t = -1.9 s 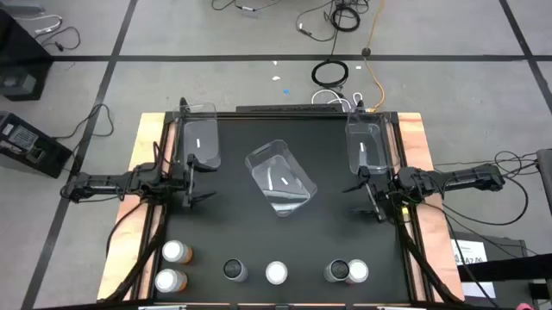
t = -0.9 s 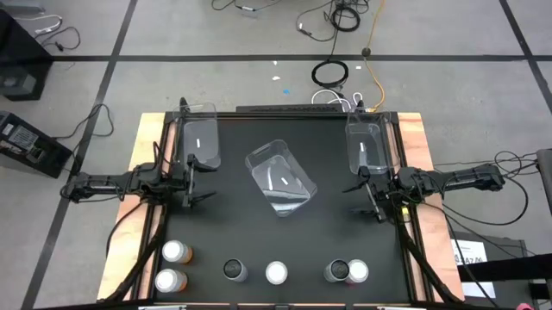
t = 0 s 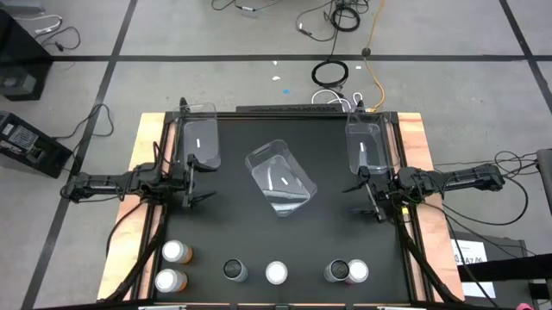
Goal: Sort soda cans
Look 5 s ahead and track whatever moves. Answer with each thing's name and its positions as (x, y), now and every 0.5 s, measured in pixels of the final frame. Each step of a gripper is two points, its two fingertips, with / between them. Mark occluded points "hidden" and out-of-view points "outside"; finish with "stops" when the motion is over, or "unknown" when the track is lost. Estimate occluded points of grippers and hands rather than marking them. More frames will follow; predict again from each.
left gripper: (217, 170)/(216, 193) (217, 170)/(216, 193) (217, 170)/(216, 193) (217, 169)/(215, 189) (217, 169)/(214, 186) (217, 166)/(214, 181) (216, 165)/(213, 177) (211, 158)/(210, 172) (201, 144)/(207, 159) (202, 145)/(207, 160) (200, 149)/(205, 163)

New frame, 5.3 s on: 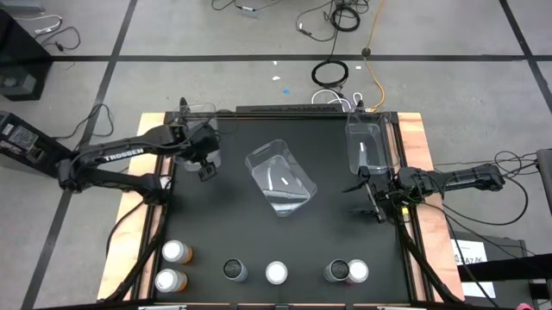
clear plastic container: (198, 137) (198, 137) (196, 139) (203, 156) (221, 174) (241, 183) stops
clear plastic container: (280, 177) (280, 177) (280, 177) (280, 177) (285, 177) (293, 177) stops
left gripper: (199, 152)/(204, 164) (204, 158)/(205, 163) (206, 160)/(207, 164) (215, 175)/(216, 179) (233, 193)/(234, 198) (249, 205)/(250, 210) (250, 202)/(251, 211) (251, 198)/(251, 211) (246, 187)/(246, 202) (233, 177)/(232, 190) (218, 175)/(218, 187)

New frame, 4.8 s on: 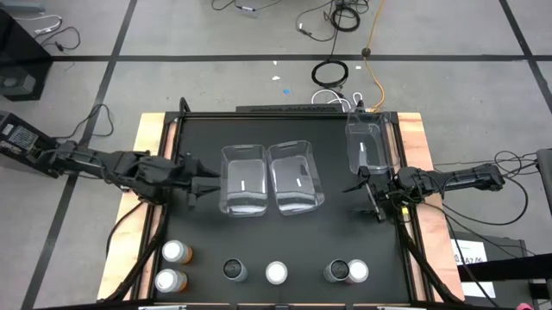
left gripper: (221, 176)/(221, 188) (215, 175)/(215, 187) (209, 174)/(209, 186) stops
right gripper: (342, 192)/(353, 211) (342, 192)/(353, 211) (342, 192)/(353, 211) (342, 189)/(352, 209) (343, 178)/(347, 198) (346, 165)/(345, 182) (349, 154)/(346, 168) (347, 147)/(344, 161) (346, 141)/(343, 154) (347, 136)/(346, 148) (344, 142)/(344, 150)

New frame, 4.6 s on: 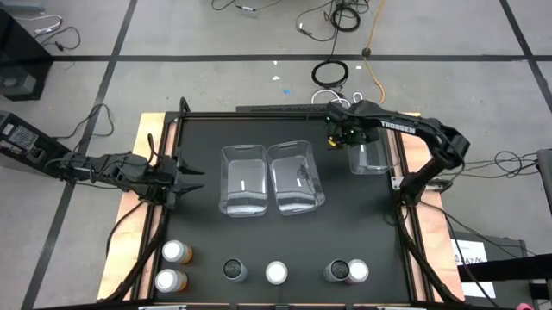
clear plastic container: (243, 180) (243, 180) (243, 180) (242, 180) (237, 180) (232, 180) stops
clear plastic container: (295, 177) (295, 177) (295, 177) (293, 178) (285, 179) (280, 179) stops
clear plastic container: (371, 142) (366, 145) (359, 151) (346, 169) (335, 176) (335, 169) stops
right gripper: (348, 135)/(347, 147) (343, 143)/(343, 151) (337, 154)/(337, 159) (323, 175)/(323, 179) (312, 183)/(312, 187) (311, 175)/(312, 182) (312, 173)/(313, 183) (313, 169)/(314, 181) (315, 162)/(316, 176) (328, 172)/(328, 191) (341, 195)/(340, 212)

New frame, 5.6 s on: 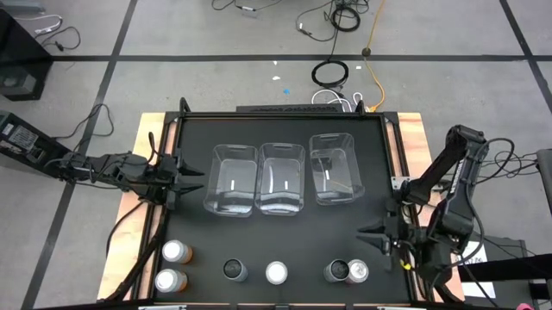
right gripper: (356, 230)/(356, 238) (358, 237)/(359, 245) (369, 214)/(378, 231) (368, 214)/(376, 234) (364, 226)/(373, 245) (361, 237)/(370, 254) (361, 237)/(370, 254) (359, 235)/(372, 253) (356, 235)/(372, 254) (349, 243)/(367, 261) (343, 253)/(362, 271)

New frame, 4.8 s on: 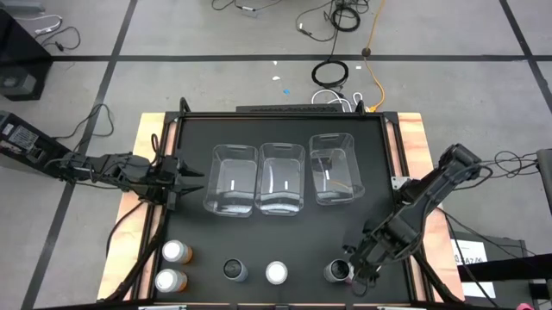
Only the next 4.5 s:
pink soda can: (355, 272) (355, 272) (355, 272) hidden hidden hidden hidden (373, 226) (359, 203) hidden
right gripper: (344, 250)/(363, 268) (342, 257)/(361, 276) (340, 263)/(358, 281) (340, 265)/(358, 282) (342, 266)/(358, 282) (344, 267)/(358, 281) (352, 255)/(368, 270) (364, 221)/(378, 240) (354, 184)/(361, 207) (331, 149)/(333, 168)

